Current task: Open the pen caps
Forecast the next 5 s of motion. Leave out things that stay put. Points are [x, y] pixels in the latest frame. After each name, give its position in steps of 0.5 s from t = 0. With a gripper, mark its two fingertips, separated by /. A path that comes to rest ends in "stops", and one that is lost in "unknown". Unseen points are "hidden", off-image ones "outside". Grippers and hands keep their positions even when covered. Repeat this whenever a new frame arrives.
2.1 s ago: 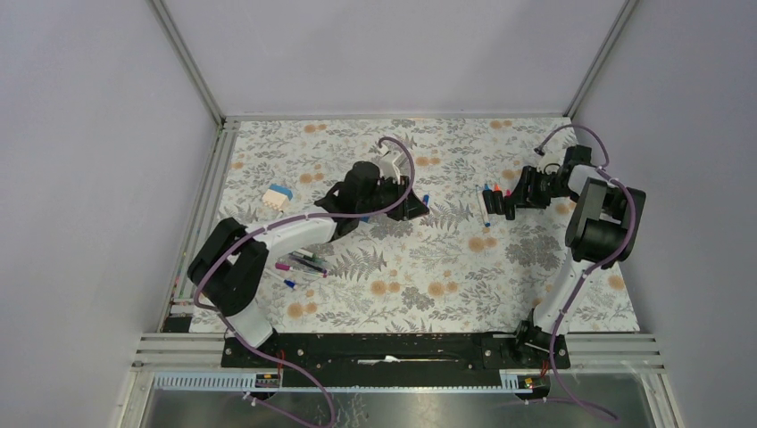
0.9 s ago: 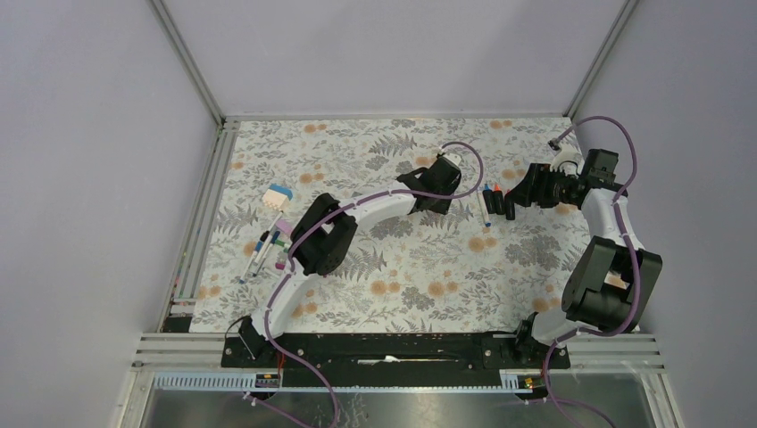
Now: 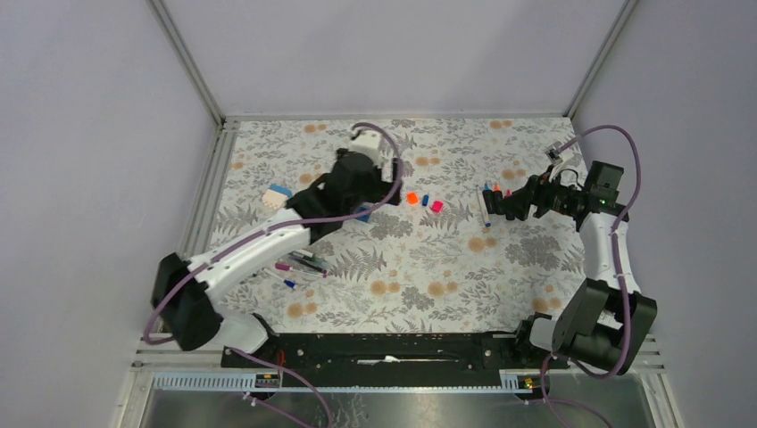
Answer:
pink highlighter pen: hidden [287, 231] [287, 231] hidden hidden hidden [312, 231] [321, 227] [326, 219] stops
translucent pink pen cap: hidden [299, 240] [299, 240] [299, 240] [299, 240] [299, 240] [319, 238] [331, 234] [334, 226] stops
robot's left gripper: [364, 175]/[400, 181] [299, 227]/[330, 216] [290, 233]/[312, 219] [287, 238]/[306, 224] [289, 240]/[306, 228] [295, 236]/[307, 228] [310, 231]/[318, 226] [325, 230]/[339, 224] [320, 222]/[334, 216] [318, 219]/[329, 213] [319, 218]/[325, 215]

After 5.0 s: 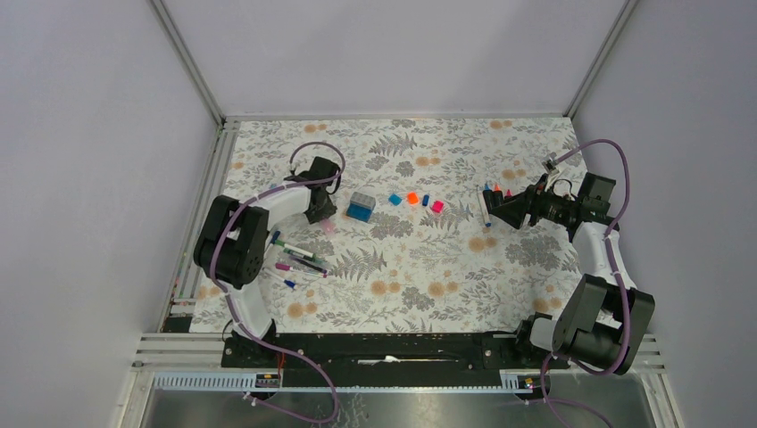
pink highlighter pen: [324, 220] [342, 230] hidden hidden hidden hidden [444, 221] [449, 233] stops
translucent pink pen cap: [329, 228] [344, 238] hidden hidden hidden hidden hidden [454, 220] stops
robot's left gripper: [319, 219]/[325, 216] [337, 224]/[343, 222] [398, 213]/[404, 215] [440, 217]/[445, 221] [443, 220]/[449, 223] [441, 219]/[447, 223] [417, 205]/[444, 220] [396, 207]/[422, 224] [422, 235]/[439, 253] [437, 242]/[448, 257] [446, 252]/[449, 256]
robot's right gripper: [492, 210]/[503, 201] [484, 214]/[493, 204] [459, 220]/[464, 213] [447, 213]/[452, 213] [443, 213]/[448, 213] [445, 213]/[445, 213] [447, 213]/[448, 212] [456, 217]/[457, 215] [457, 221]/[456, 219] stops

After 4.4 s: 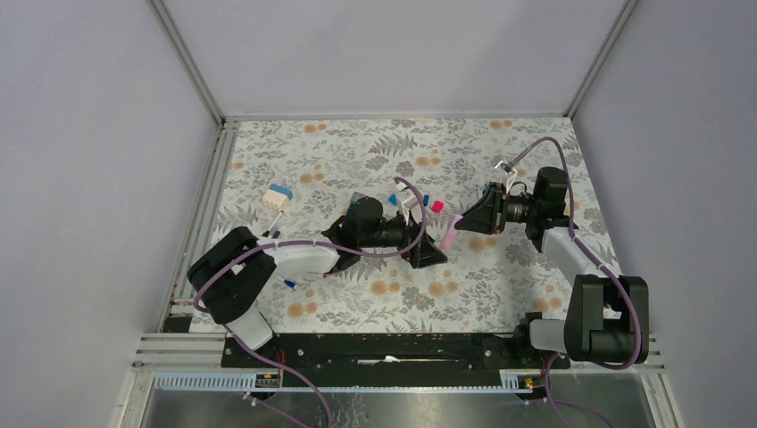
pink highlighter pen: [450, 236] [449, 237] [448, 238] [440, 241] [434, 237] [428, 232] [423, 229] [422, 227] [429, 232] stops
translucent pink pen cap: [455, 222] [455, 223] [454, 223] [447, 230] [443, 226] [437, 221] [433, 219] [432, 218] [438, 221] stops
robot's left gripper: [434, 241]/[447, 257] [445, 251]/[449, 256] [446, 256]/[447, 258] [433, 261]/[434, 264] [428, 257]/[430, 259] [416, 254]/[418, 257] [412, 250]/[414, 253] [412, 247]/[413, 250] [419, 251]/[420, 254] stops
robot's right gripper: [454, 224]/[454, 222] [454, 224]/[454, 222] [455, 229]/[453, 219] [458, 216]/[454, 203] [461, 184]/[456, 180] [468, 134]/[463, 128] [468, 120]/[479, 109] [466, 187]/[472, 173] [443, 237]/[440, 211] [435, 244]/[430, 228] [432, 240]/[429, 232]

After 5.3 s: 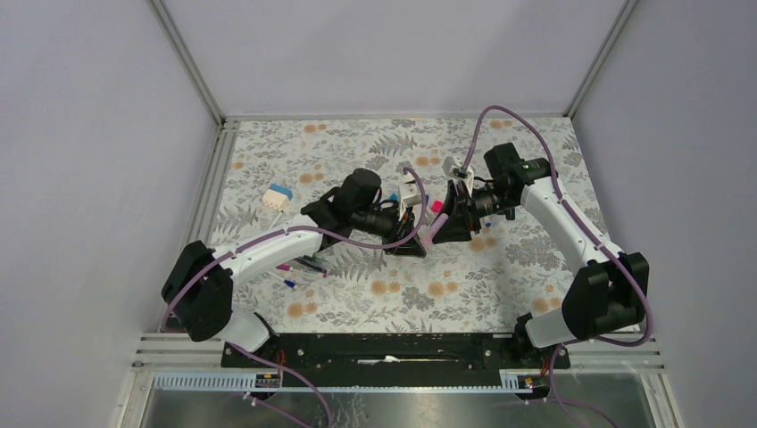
pink highlighter pen: [433, 231] [431, 234] [430, 232] [430, 222] [430, 212] [432, 210] [432, 210] [433, 213] [435, 214] [432, 218] [420, 221]
robot's left gripper: [425, 250]/[426, 253] [425, 251]/[426, 254] [426, 250]/[427, 254] [401, 214]/[415, 230] [414, 207]/[424, 207] [426, 210]/[429, 210] [430, 211]/[430, 210] [432, 216]/[432, 215] [433, 218]/[432, 217] [423, 224]/[422, 223] [409, 225]/[408, 224]
robot's right gripper: [432, 241]/[429, 231] [431, 240]/[428, 230] [430, 236]/[429, 231] [444, 214]/[444, 213] [443, 200]/[444, 199] [442, 199]/[442, 199] [442, 199]/[442, 199] [442, 205]/[442, 203] [444, 208]/[443, 206] [467, 189]/[467, 187] [472, 187]/[473, 185]

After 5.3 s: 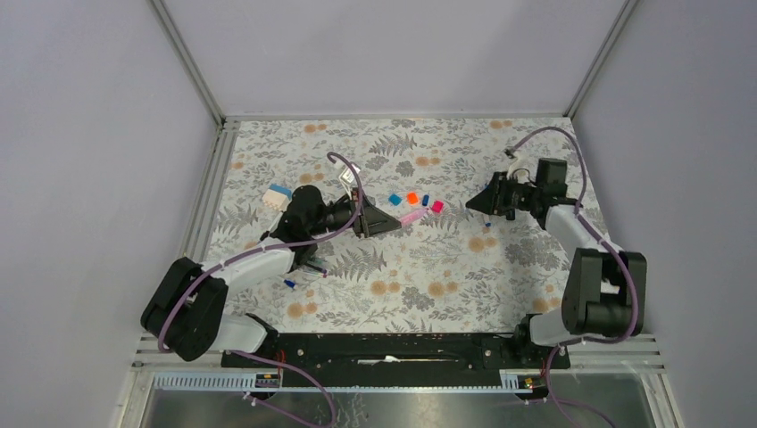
pink highlighter pen: [410, 218] [404, 219] [402, 219] [402, 219] [406, 220] [423, 228] [438, 236] [440, 236] [439, 235] [483, 214] hidden
robot's left gripper: [399, 222]/[400, 222] [391, 224]/[393, 225] [391, 224]/[393, 225] [391, 224]/[393, 225] [393, 224]/[394, 225] [414, 225]/[416, 225] [428, 238]/[429, 238] [433, 239]/[434, 239] [428, 234]/[434, 232] [378, 200]/[393, 203] [333, 202]/[354, 197]
robot's right gripper: [466, 203]/[469, 203] [454, 212]/[458, 211] [447, 210]/[452, 209] [443, 211]/[455, 207] [445, 217]/[460, 201] [452, 260]/[449, 226] [446, 251]/[438, 219] [439, 245]/[434, 229] [437, 243]/[435, 235] [472, 226]/[476, 220] [518, 214]/[526, 214]

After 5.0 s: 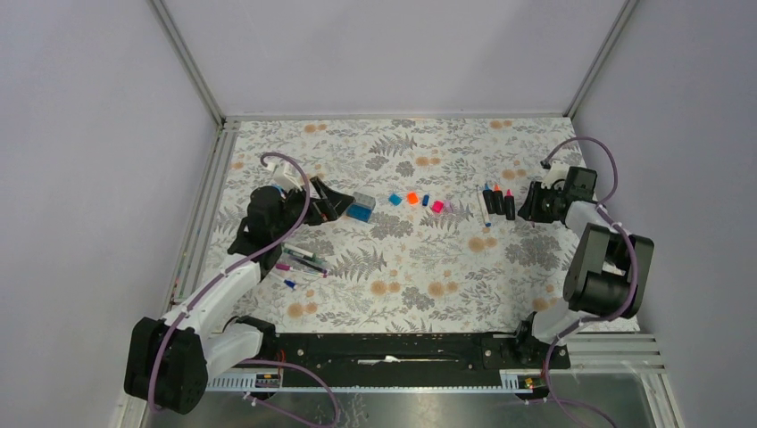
robot's left gripper: [332, 202]/[353, 197] [328, 201]/[350, 197] [328, 203]/[350, 198] [327, 203]/[348, 198] [318, 204]/[338, 195] [313, 234]/[334, 216] [285, 244]/[307, 224] [288, 250]/[304, 235] [291, 248]/[303, 238] stops
robot's right gripper: [519, 213]/[526, 213] [522, 206]/[528, 207] [518, 206]/[529, 207] [517, 204]/[533, 206] [503, 198]/[523, 196] [492, 204]/[511, 197] stops

